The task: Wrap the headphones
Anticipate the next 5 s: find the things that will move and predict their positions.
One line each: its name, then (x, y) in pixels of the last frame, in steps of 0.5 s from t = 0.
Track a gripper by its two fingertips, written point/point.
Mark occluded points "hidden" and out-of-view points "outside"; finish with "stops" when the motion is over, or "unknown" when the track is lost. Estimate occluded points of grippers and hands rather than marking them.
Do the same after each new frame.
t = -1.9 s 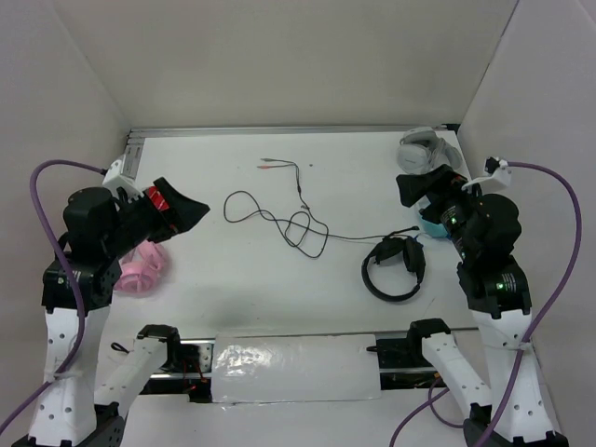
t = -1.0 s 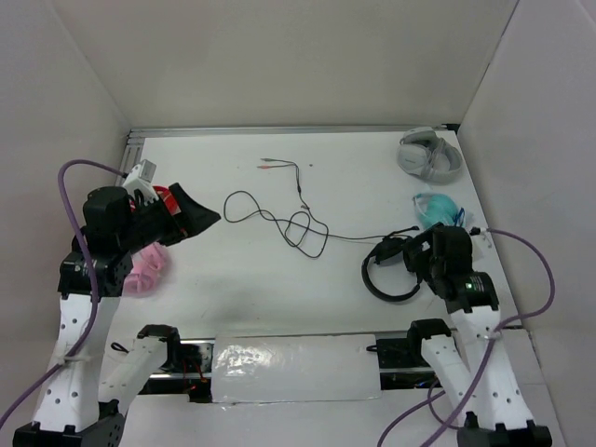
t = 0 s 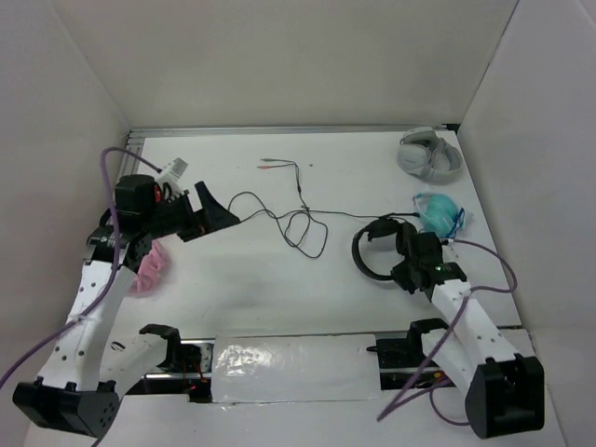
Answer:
black headphones: (385, 247) (351, 227) (325, 212) (317, 208) (300, 137) (283, 58) (312, 81) (312, 80) (291, 59) (243, 65) (223, 88)
black headphone cable: (293, 211) (288, 211) (284, 210) (284, 210) (283, 204) (293, 185) (286, 194) (288, 197) (289, 192) (296, 198) (303, 200)
robot's left gripper: (218, 228)/(240, 219) (283, 258)/(311, 257) (292, 245)/(314, 238) (292, 233)/(305, 229) (274, 166)/(287, 164) (258, 93)/(270, 96) (279, 109)/(292, 117) (282, 108)/(295, 118) (256, 96)/(272, 104) (220, 83)/(235, 82) (199, 120)/(208, 115)
robot's right gripper: (393, 273)/(395, 276) (361, 242)/(363, 245) (330, 239)/(333, 243) (312, 234)/(329, 248) (333, 223)/(364, 220) (317, 236)/(344, 218) (279, 238)/(294, 211) (255, 225)/(269, 200) (256, 207)/(256, 207) (319, 253)/(319, 253) (362, 237)/(362, 237)

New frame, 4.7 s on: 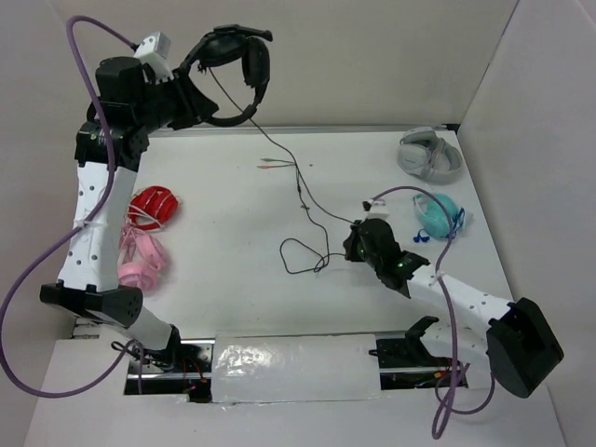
black headphones: (227, 73) (221, 95) (214, 117) (271, 169) (322, 258) (335, 288) (351, 216) (326, 122) (288, 80) (223, 93) (206, 107)
black headphone cable: (299, 201) (305, 199) (311, 198) (316, 207) (333, 210) (339, 212) (328, 212) (312, 182) (303, 184) (299, 183) (298, 187)
robot's left gripper: (207, 107)/(219, 104) (189, 119)/(198, 113) (191, 148)/(202, 143) (247, 186)/(258, 186) (287, 257)/(297, 263) (299, 281)/(307, 291) (314, 209)/(322, 224) (280, 123)/(294, 138) (244, 90)/(259, 96) (194, 113)/(203, 111) (197, 142)/(202, 138)
robot's right gripper: (345, 242)/(345, 242) (357, 237)/(357, 237) (382, 211)/(382, 211) (351, 176)/(351, 176) (349, 135)/(349, 135) (358, 136)/(358, 136) (319, 200)/(319, 200) (293, 227)/(293, 227) (322, 247)/(322, 247) (372, 237)/(372, 237) (352, 225)/(352, 225)

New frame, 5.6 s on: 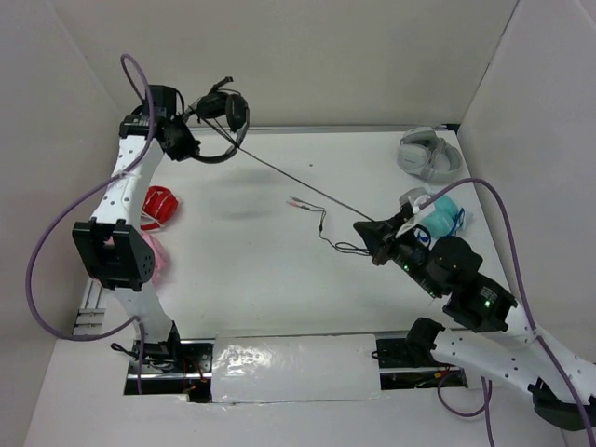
black headphones: (218, 124) (258, 179) (299, 243) (331, 297) (326, 286) (333, 237) (340, 155) (309, 108) (268, 119) (270, 192) (312, 258)
black headphone cable: (298, 189) (309, 212) (327, 229) (345, 240) (346, 240) (337, 224) (326, 183) (311, 164) (297, 178) (302, 215) (322, 244)
robot's left gripper: (193, 154)/(198, 151) (217, 186)/(223, 184) (267, 242)/(272, 244) (300, 278)/(304, 282) (290, 272)/(295, 276) (309, 196)/(315, 201) (294, 93)/(304, 98) (245, 64)/(253, 67) (217, 133)/(223, 132) (226, 208)/(232, 208) (271, 248)/(277, 251)
robot's right gripper: (352, 221)/(352, 221) (336, 194)/(336, 194) (349, 143)/(349, 143) (354, 140)/(354, 140) (357, 150)/(357, 150) (315, 191)/(315, 191) (290, 228)/(290, 228) (317, 265)/(317, 265) (332, 252)/(332, 252) (337, 212)/(337, 212) (351, 174)/(351, 174)

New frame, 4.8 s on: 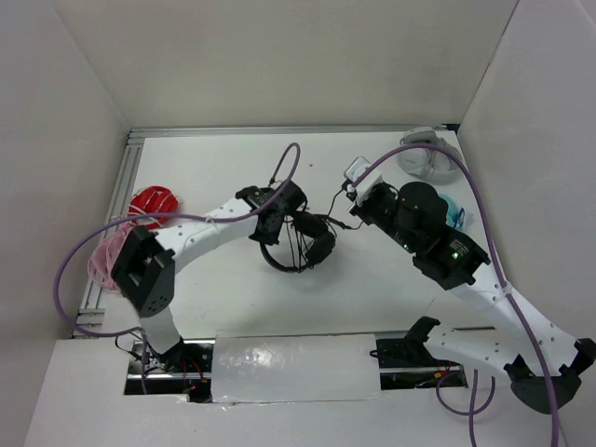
black headphones: (300, 241) (331, 284) (330, 265) (344, 219) (379, 177) (377, 150) (341, 129) (263, 114) (240, 141) (277, 200) (313, 259)
black headphone cable: (315, 234) (333, 258) (331, 248) (338, 222) (356, 194) (351, 168) (325, 169) (280, 168) (268, 185) (291, 213) (315, 241)
robot's left gripper: (257, 237)/(263, 239) (297, 264)/(302, 267) (289, 247)/(294, 250) (305, 185)/(312, 190) (336, 122)/(344, 129) (320, 87)/(329, 93) (288, 64)/(297, 69) (216, 95)/(223, 95) (191, 156)/(197, 154) (228, 206)/(234, 207) (274, 246)/(280, 249)
robot's right gripper: (346, 183)/(346, 183) (336, 179)/(336, 179) (343, 187)/(343, 187) (340, 186)/(341, 185) (309, 196)/(311, 195) (302, 230)/(304, 228) (309, 253)/(309, 253) (323, 267)/(323, 267) (322, 248)/(322, 248) (328, 190)/(328, 190) (330, 149)/(330, 149)

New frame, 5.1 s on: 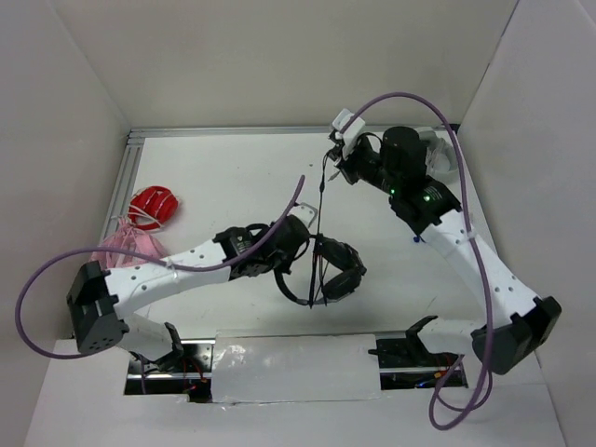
black headphones: (320, 270) (317, 238) (314, 206) (308, 190) (307, 189) (309, 191) (322, 201) (342, 205) (364, 217) (379, 228) (387, 238)
black headphone cable: (319, 249) (314, 228) (310, 207) (306, 200) (306, 204) (309, 209) (322, 217) (343, 221) (364, 233) (379, 244) (386, 253)
robot's left gripper: (283, 253)/(289, 256) (277, 242)/(283, 245) (284, 184)/(291, 188) (264, 179)/(270, 180) (268, 190)/(275, 189) (270, 200)/(276, 199) (278, 209)/(284, 208) (297, 219)/(303, 217) (319, 230)/(325, 228) (339, 241)/(344, 240) (346, 247)/(351, 247)
robot's right gripper: (328, 151)/(328, 151) (323, 189)/(323, 189) (298, 217)/(298, 217) (313, 233)/(313, 233) (305, 242)/(305, 242) (313, 247)/(313, 247) (325, 252)/(325, 252) (337, 251)/(338, 252) (355, 260)/(355, 260) (378, 271)/(378, 271) (387, 270)/(387, 270)

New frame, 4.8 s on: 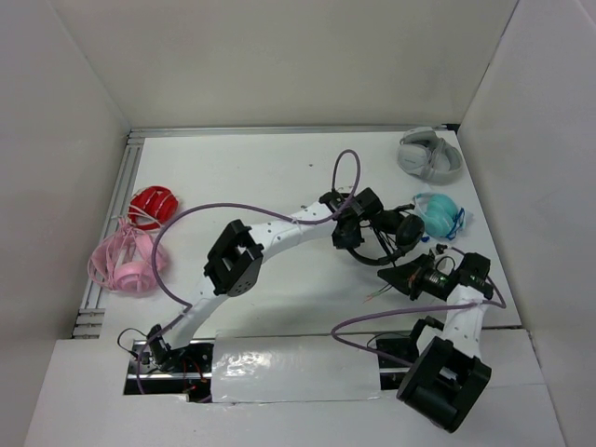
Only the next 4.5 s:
black headphones: (386, 234) (389, 244) (381, 248) (376, 251) (373, 256) stops
black headphone cable: (385, 250) (388, 257) (383, 262) (379, 264) (374, 264) (373, 262) (374, 262) (376, 263) stops
robot's left gripper: (344, 245)/(350, 244) (347, 253)/(352, 253) (338, 249)/(350, 247) (333, 244)/(350, 241) (332, 244)/(352, 241) (330, 248)/(355, 244) (321, 252)/(351, 248) (313, 242)/(346, 235) (307, 243)/(340, 237) (274, 240)/(308, 234)
robot's right gripper: (379, 271)/(379, 271) (400, 271)/(400, 271) (401, 275)/(401, 276) (393, 278)/(393, 280) (393, 276)/(394, 283) (386, 270)/(386, 277) (376, 255)/(377, 260) (372, 253)/(373, 257) (353, 210)/(369, 227) (376, 202)/(398, 220)

